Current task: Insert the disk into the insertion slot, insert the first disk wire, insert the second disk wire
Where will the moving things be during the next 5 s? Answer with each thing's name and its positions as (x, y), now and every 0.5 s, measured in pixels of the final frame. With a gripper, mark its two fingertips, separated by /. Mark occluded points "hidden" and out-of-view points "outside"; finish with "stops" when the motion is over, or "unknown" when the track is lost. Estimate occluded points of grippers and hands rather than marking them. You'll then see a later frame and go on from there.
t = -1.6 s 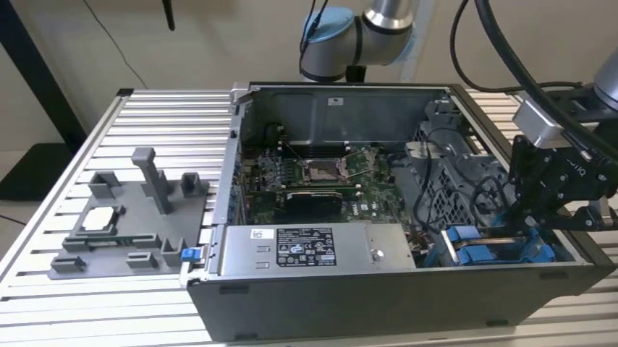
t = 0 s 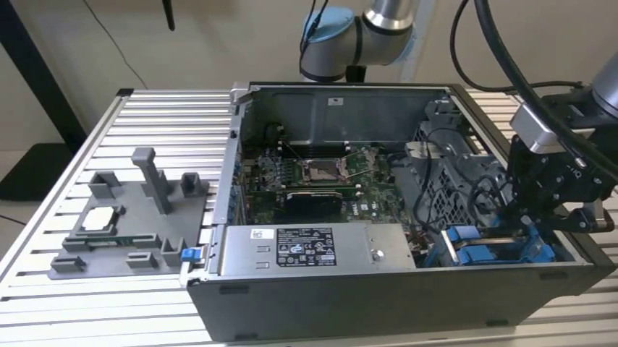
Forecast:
gripper: (510, 220)/(510, 220) (512, 220)/(512, 220) (510, 220)/(510, 220) (513, 221)/(513, 221) (513, 225)/(513, 225) (510, 224)/(510, 224) (509, 223)/(509, 223) (510, 224)/(510, 224) (509, 225)/(509, 225) (499, 203)/(525, 247) (499, 189)/(535, 248)

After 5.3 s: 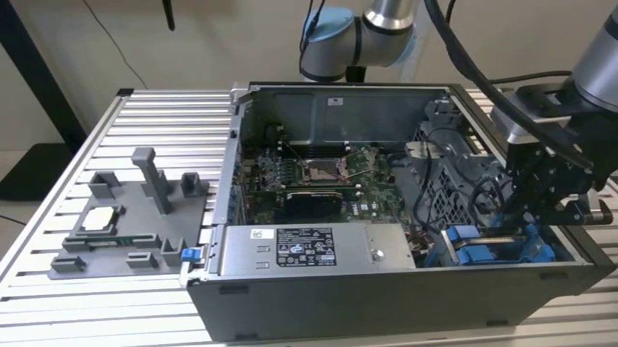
gripper: (502, 184)/(539, 243) (506, 175)/(544, 235) (507, 169)/(544, 229) (507, 164)/(544, 223) (511, 160)/(548, 217) (514, 159)/(551, 216) (522, 158)/(559, 214) (526, 154)/(562, 211) (525, 154)/(559, 211) (524, 154)/(556, 211) (524, 151)/(552, 209)

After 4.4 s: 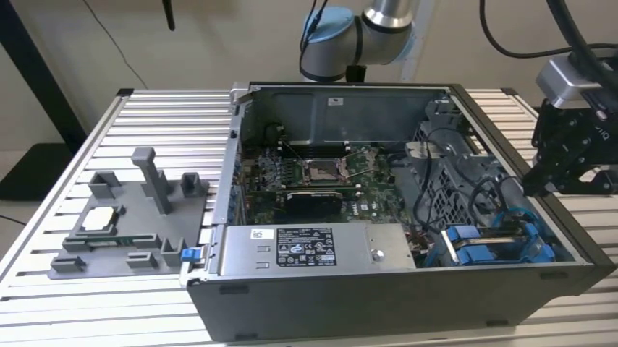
gripper: (524, 154)/(557, 212) (524, 152)/(553, 209) (525, 148)/(549, 206) (525, 147)/(546, 205) (528, 179)/(528, 179) (528, 178)/(528, 178) (524, 171)/(524, 171) (511, 171)/(511, 171) (506, 170)/(506, 170) (502, 172)/(502, 172) (502, 176)/(502, 176)

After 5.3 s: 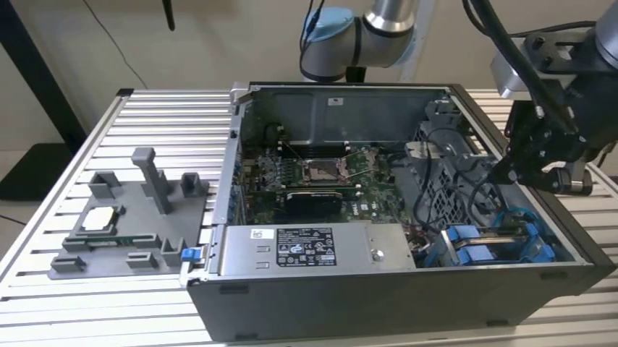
black disk power cable: (476, 191) (477, 193) (477, 195) (476, 196) (477, 198) (478, 200) (479, 202) (480, 203) (480, 205) stops
gripper: (501, 177)/(501, 177) (502, 182)/(502, 182) (502, 188)/(502, 188) (501, 190)/(501, 190) (501, 194)/(501, 194) (507, 204)/(507, 204) (505, 209)/(505, 209) (509, 210)/(509, 210) (509, 212)/(509, 212) (506, 215)/(506, 215) (504, 217)/(504, 217)

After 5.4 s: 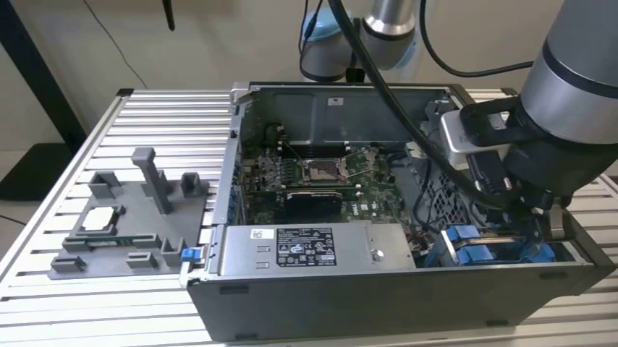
gripper: (500, 214)/(500, 214) (503, 214)/(503, 214) (503, 217)/(503, 217) (505, 219)/(505, 219) (506, 220)/(506, 220) (505, 221)/(505, 221) (505, 222)/(505, 222) (504, 223)/(504, 223) (496, 198)/(516, 246) (498, 183)/(525, 248) (497, 182)/(525, 247)

